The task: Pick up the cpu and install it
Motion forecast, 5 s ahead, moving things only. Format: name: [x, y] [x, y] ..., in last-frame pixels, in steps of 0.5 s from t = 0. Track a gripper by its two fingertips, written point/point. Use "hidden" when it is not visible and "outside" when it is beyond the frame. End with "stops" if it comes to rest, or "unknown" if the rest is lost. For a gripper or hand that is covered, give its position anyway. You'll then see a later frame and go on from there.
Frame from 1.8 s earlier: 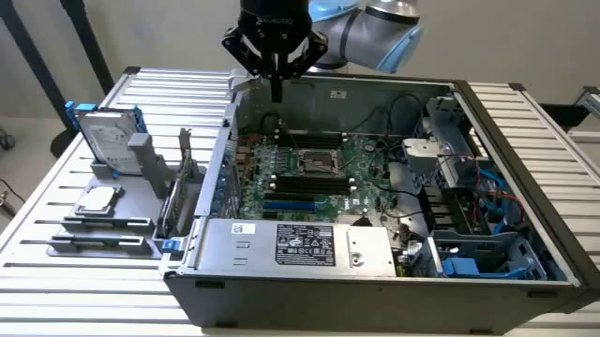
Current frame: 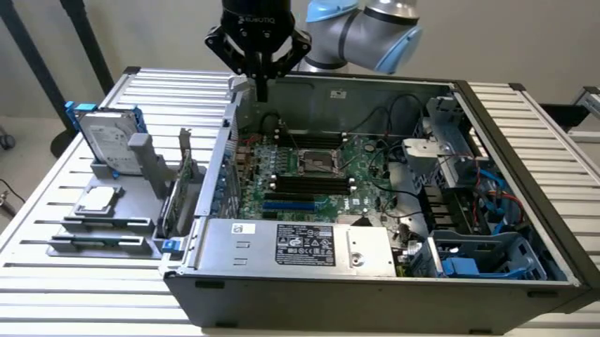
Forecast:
gripper: [263, 99]/[262, 99] [247, 99]/[246, 99] [231, 99]/[230, 99] [214, 100]/[214, 100] [199, 101]/[198, 101] [184, 104]/[183, 104] [168, 107]/[168, 107] [153, 110]/[153, 110] [138, 113]/[138, 113] [124, 116]/[124, 116] [109, 118]/[109, 118]

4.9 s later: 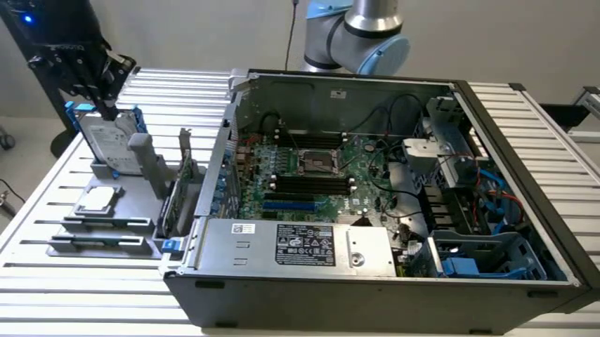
gripper: [112, 118]/[112, 118] [98, 121]/[97, 121] [84, 123]/[83, 123] [72, 125]/[72, 125] [72, 125]/[72, 125] [72, 125]/[72, 125] [72, 125]/[71, 125] [79, 125]/[64, 125] [85, 126]/[57, 125] [88, 132]/[55, 130] [89, 140]/[56, 138]

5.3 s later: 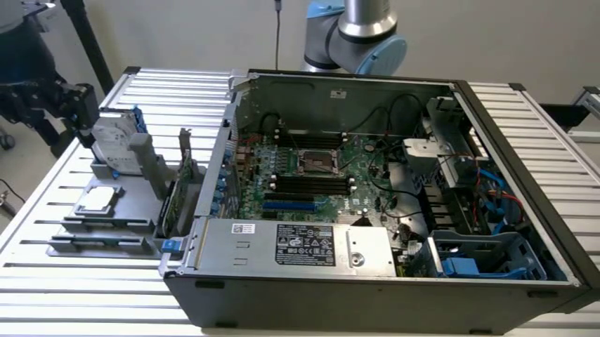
gripper: [90, 145]/[57, 143] [91, 151]/[59, 149] [94, 156]/[62, 153] [96, 160]/[65, 158] [97, 162]/[65, 161] [99, 165]/[67, 164] [102, 168]/[70, 168] [103, 172]/[71, 172] [103, 175]/[72, 175] [104, 179]/[73, 179] [105, 183]/[74, 183]

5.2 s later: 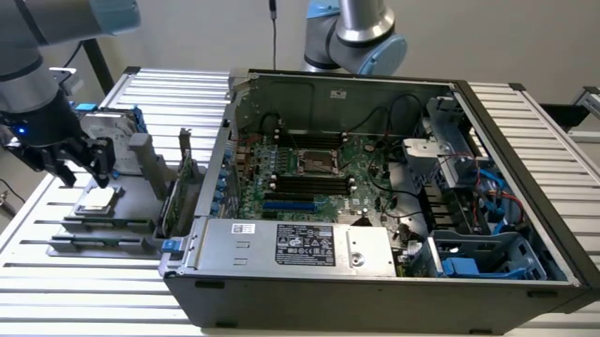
gripper: [105, 185]/[74, 185] [106, 190]/[76, 189] [108, 193]/[79, 192] [110, 196]/[81, 195] [111, 197]/[82, 196] [111, 198]/[82, 196] stops

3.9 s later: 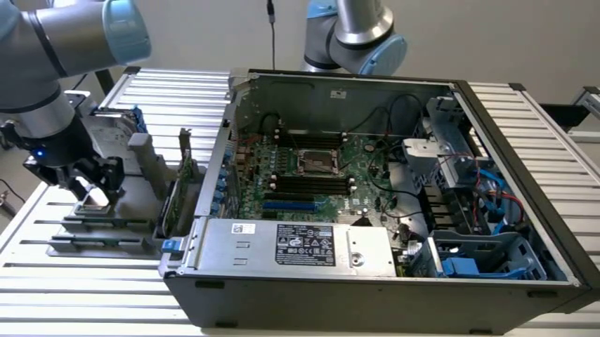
silver square CPU: [97, 199] [97, 199] [97, 199] [97, 199] [97, 199] [97, 199] [97, 198] [96, 197] [96, 196] [92, 191] [86, 183]
gripper: [114, 199]/[85, 198] [114, 199]/[86, 198] [114, 200]/[86, 198] [114, 200]/[86, 199] [115, 200]/[86, 199] [115, 201]/[86, 200] [114, 201]/[88, 200] [114, 201]/[88, 200] [113, 200]/[87, 199] [109, 193]/[82, 192] [103, 185]/[76, 184]

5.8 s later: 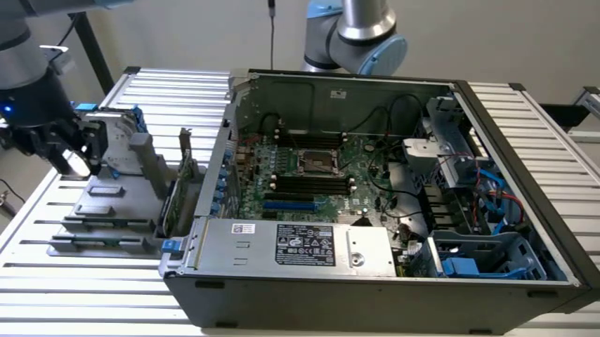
silver square CPU: [77, 168] [73, 159] [73, 148] [79, 136] [84, 124] [91, 113] [103, 107] [121, 106] [136, 106] [157, 105] [173, 105]
gripper: [96, 171]/[67, 169] [92, 161]/[62, 160] [92, 151]/[61, 149] [94, 140]/[62, 138] [102, 128]/[68, 126] [112, 116]/[78, 114] [125, 109]/[91, 107] [143, 109]/[108, 107] [160, 109]/[125, 107] [177, 109]/[143, 107] [194, 109]/[160, 107]

